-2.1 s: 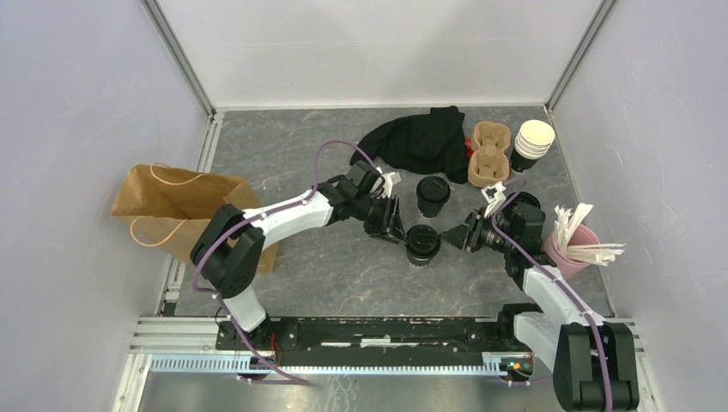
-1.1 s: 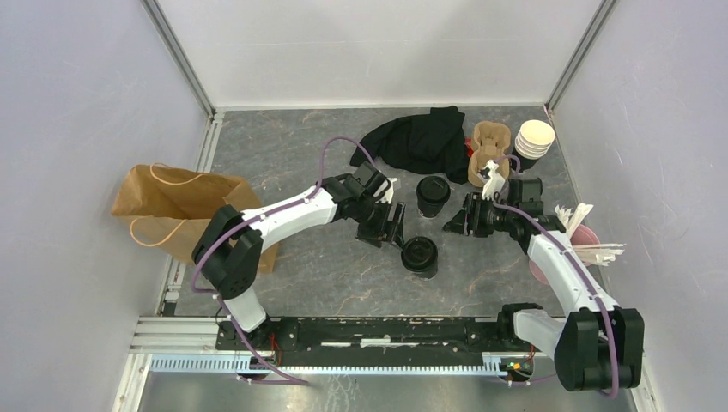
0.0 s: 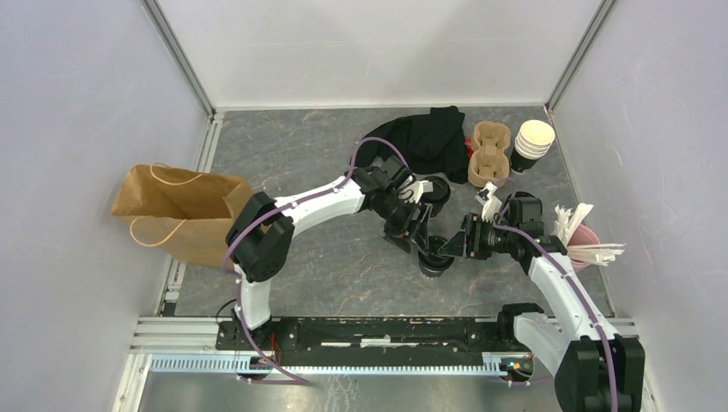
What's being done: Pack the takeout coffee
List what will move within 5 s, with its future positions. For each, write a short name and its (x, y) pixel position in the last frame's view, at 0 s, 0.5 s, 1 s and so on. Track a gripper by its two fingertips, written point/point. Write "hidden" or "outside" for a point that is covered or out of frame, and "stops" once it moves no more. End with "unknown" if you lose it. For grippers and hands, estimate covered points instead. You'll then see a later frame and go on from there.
black lidded coffee cup: (435, 256) (433, 252) (431, 247) (428, 250) (427, 252) (427, 252) (427, 251) (431, 245) (436, 238) stops
robot's left gripper: (411, 251)/(427, 253) (409, 230)/(431, 232) (401, 236)/(415, 227) (407, 237)/(423, 226) (394, 228)/(415, 224) (384, 227)/(406, 226) (383, 225)/(406, 225) (387, 224)/(410, 223) (406, 230)/(421, 222) (409, 242)/(422, 232) (412, 244)/(425, 233)
robot's right gripper: (439, 251)/(449, 252) (439, 244)/(447, 250) (441, 234)/(449, 241) (435, 236)/(448, 243) (429, 237)/(444, 229) (425, 245)/(437, 238) (428, 245)/(436, 241) (438, 235)/(448, 235) (446, 223)/(456, 227) stops

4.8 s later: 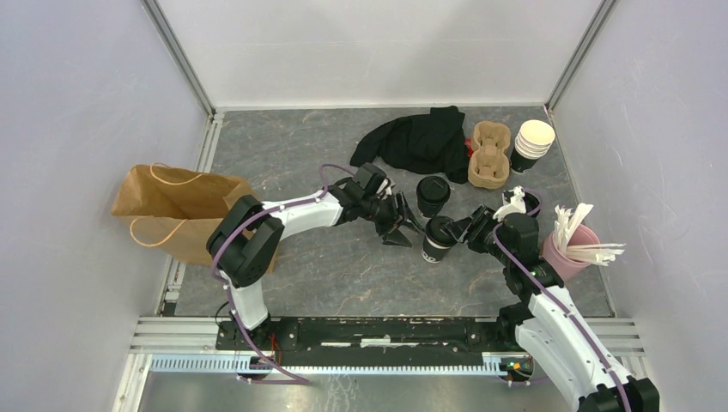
robot's left gripper: (412, 245)/(425, 234) (413, 245)/(426, 234) (419, 249)/(429, 241) (418, 250)/(427, 242) (422, 246)/(425, 244) (421, 247)/(424, 245) (414, 247)/(426, 242) (406, 235)/(427, 234) (410, 242)/(426, 241) (409, 243)/(424, 243) (407, 251)/(418, 250)
robot's right gripper: (446, 225)/(456, 230) (446, 227)/(455, 231) (446, 228)/(455, 232) (446, 230)/(455, 234) (445, 231)/(455, 235) (444, 230)/(454, 234) (443, 231)/(457, 234) (437, 235)/(456, 237) (445, 232)/(463, 236) (440, 237)/(452, 241) (440, 240)/(449, 242)

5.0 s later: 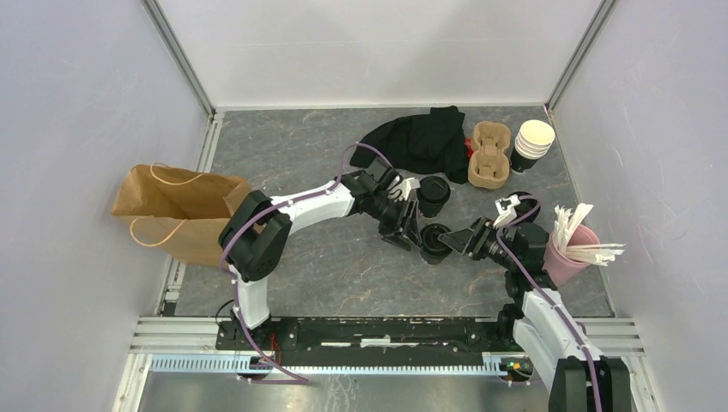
robot's left gripper: (407, 251)/(418, 250) (402, 238)/(420, 237) (405, 235)/(424, 233) (411, 240)/(423, 238) (411, 238)/(426, 235) (424, 230)/(437, 226) (419, 229)/(439, 224) (388, 187)/(414, 188) (365, 184)/(391, 191) (361, 192)/(387, 200) (361, 193)/(387, 200)
robot's right gripper: (440, 240)/(449, 242) (439, 236)/(450, 241) (440, 234)/(453, 239) (444, 237)/(450, 239) (444, 234)/(450, 235) (444, 230)/(451, 231) (446, 228)/(458, 232) (460, 201)/(482, 202) (466, 149)/(487, 149) (462, 159)/(476, 162) (470, 163)/(482, 167)

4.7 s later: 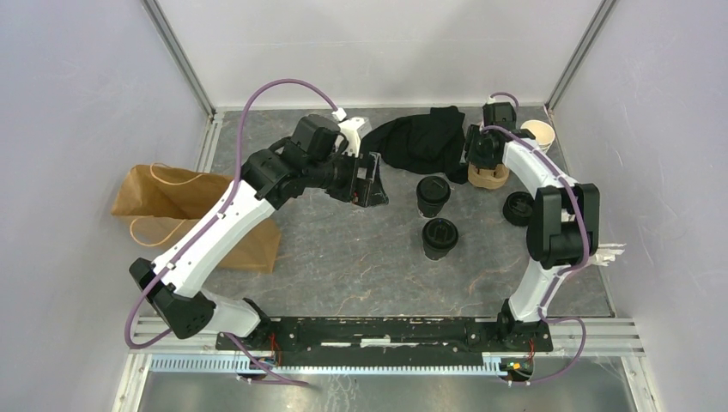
cardboard cup carrier: (489, 154) (489, 154) (489, 152) (490, 147) (467, 123) (425, 147) (398, 165) (384, 171) (383, 170) stops
robot's left gripper: (361, 193)/(387, 200) (362, 193)/(388, 201) (365, 194)/(391, 201) (366, 193)/(392, 201) (370, 181)/(396, 189) (342, 124)/(360, 112) (365, 139)/(374, 130) (356, 146)/(369, 134) (352, 146)/(362, 137) (360, 147)/(363, 145) (360, 147)/(360, 147)
robot's right gripper: (464, 162)/(477, 165) (472, 160)/(481, 163) (472, 159)/(476, 160) (477, 157)/(480, 157) (463, 143)/(466, 142) (430, 186)/(433, 183) (409, 205)/(410, 202) (403, 206)/(404, 203) (401, 205)/(403, 202) (399, 203)/(400, 201) (403, 203)/(415, 188)

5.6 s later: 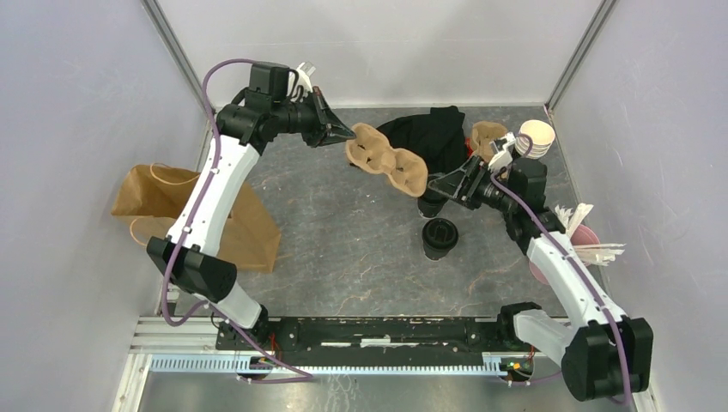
cardboard cup carrier: (387, 159) (398, 154) (400, 150) (402, 153) (404, 155) (422, 144) (430, 141) (420, 151) (419, 151) (417, 151) (424, 147)
brown paper bag: (198, 217) (198, 217) (198, 217) (198, 217) (198, 217) (198, 217) (198, 217) (203, 217) (223, 214) (264, 206) (329, 187)
robot's left gripper: (354, 136)/(354, 136) (360, 133)/(360, 133) (361, 131)/(361, 131) (362, 135)/(362, 135) (359, 140)/(363, 134) (273, 135)/(303, 119) (218, 190)/(253, 175) (224, 199)/(243, 192) (255, 184)/(256, 184) (310, 163)/(310, 163) (387, 149)/(387, 149)
robot's right gripper: (430, 184)/(440, 190) (439, 174)/(437, 180) (445, 171)/(443, 175) (446, 170)/(444, 173) (446, 170)/(446, 170) (472, 130)/(472, 130) (462, 147)/(462, 147) (453, 147)/(453, 147) stops

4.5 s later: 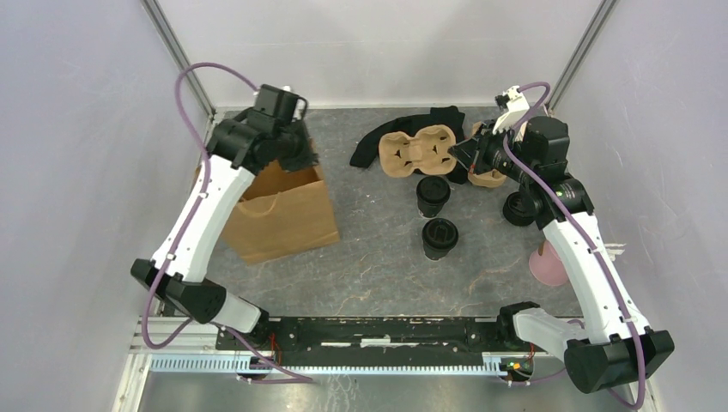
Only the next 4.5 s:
cardboard cup carrier: (417, 151) (424, 147) (433, 143) (430, 146) (417, 147) (389, 148) (361, 149) (335, 147) (356, 155) (355, 135)
brown paper bag: (271, 205) (333, 186) (333, 186) (333, 186) (335, 186) (340, 188) (346, 190) (350, 191) stops
robot's left gripper: (318, 162)/(318, 162) (387, 149)/(388, 148) (359, 130)/(386, 127) (245, 160)/(277, 152) (264, 168)/(280, 164) (279, 164)/(280, 164) (290, 169)/(290, 169) (293, 176)/(293, 176) stops
robot's right gripper: (450, 148)/(450, 148) (456, 143)/(456, 143) (462, 141)/(462, 141) (457, 143)/(457, 143) (458, 142)/(458, 142) (476, 103)/(476, 103) (425, 129)/(425, 129) (378, 128)/(378, 128) (397, 136)/(397, 136) (395, 124)/(395, 124)

